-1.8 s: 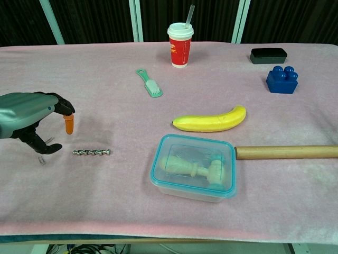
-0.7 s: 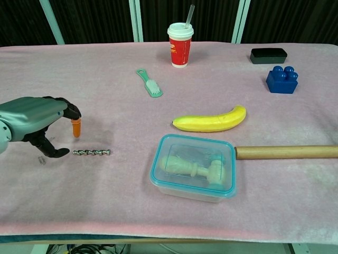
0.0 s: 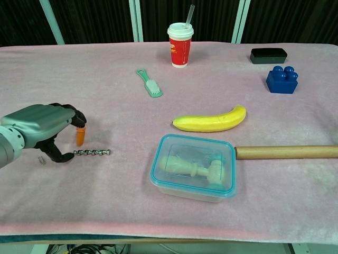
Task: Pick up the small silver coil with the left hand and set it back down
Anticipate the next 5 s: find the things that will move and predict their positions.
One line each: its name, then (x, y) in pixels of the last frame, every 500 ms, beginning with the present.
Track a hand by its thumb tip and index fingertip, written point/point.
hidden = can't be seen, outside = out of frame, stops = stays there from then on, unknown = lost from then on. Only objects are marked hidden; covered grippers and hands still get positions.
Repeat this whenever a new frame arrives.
small silver coil: (92, 152) (92, 152) (93, 153) (92, 155) (87, 140) (75, 105) (60, 106) (54, 117) (45, 125) (37, 129) (35, 126)
left robot hand: (74, 155)/(80, 146) (74, 158)/(78, 150) (78, 155)/(80, 150) (78, 154)/(79, 151) (72, 136)/(73, 132) (69, 98)/(72, 95) (52, 97)/(55, 95) (48, 108)/(51, 107) (38, 116)/(41, 115) (28, 120)/(31, 119) (26, 118)/(29, 116)

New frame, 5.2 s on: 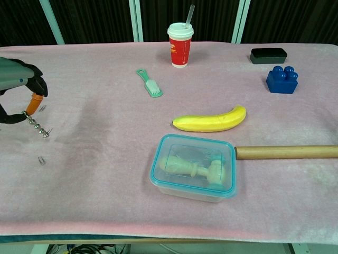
small silver coil: (35, 124) (20, 146) (31, 149) (9, 149) hidden hidden hidden hidden (0, 111) hidden hidden
metal paper clip: (49, 133) (35, 154) (43, 157) (20, 154) hidden hidden hidden hidden (3, 119) hidden hidden
metal paper clip: (42, 160) (42, 160) (42, 161) (20, 157) hidden hidden hidden hidden (3, 120) hidden hidden
left robot hand: (26, 116)/(29, 114) (9, 138)/(12, 136) (23, 141)/(26, 139) (7, 138)/(8, 135) outside outside outside outside outside outside outside

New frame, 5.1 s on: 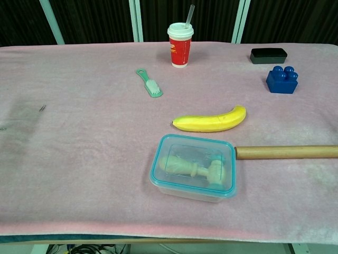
small silver coil: hidden hidden hidden hidden (5, 98) (22, 85) (18, 87) (20, 94) (26, 93) (31, 96) (33, 99)
metal paper clip: hidden hidden hidden hidden (14, 105) (34, 95) (29, 97) (30, 104) (35, 103) (39, 105) (39, 107)
metal paper clip: hidden hidden hidden (2, 118) (15, 107) (34, 96) (30, 98) (32, 105) (36, 104) (40, 106) (40, 108)
metal paper clip: (1, 129) (2, 129) (2, 129) (4, 124) (14, 110) (33, 99) (29, 101) (30, 107) (33, 106) stops
left robot hand: outside outside outside outside (2, 89)/(3, 86) (14, 76)/(16, 74) (10, 78)/(12, 76) (14, 85)/(16, 84) (20, 85)/(22, 84) (26, 88)/(28, 86) (30, 92)/(32, 90)

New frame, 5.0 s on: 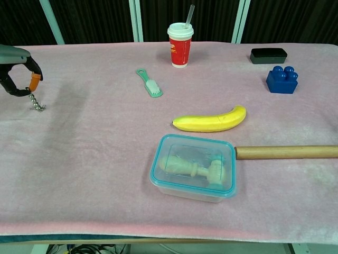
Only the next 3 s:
small silver coil: (33, 99) (34, 96) (42, 91) (64, 102) (87, 126) (94, 134) (94, 134)
metal paper clip: (39, 107) (42, 105) (52, 102) (71, 114) (81, 125) stops
metal paper clip: (40, 108) (43, 107) (53, 103) (71, 115) (80, 128) stops
metal paper clip: (43, 108) (45, 107) (55, 103) (74, 115) (83, 128) stops
metal paper clip: (35, 108) (38, 107) (48, 105) (66, 116) (75, 128) stops
left robot hand: (30, 92)/(32, 90) (30, 88)/(32, 87) (37, 80)/(38, 79) (59, 84)/(60, 82) (82, 97)/(85, 96) outside outside

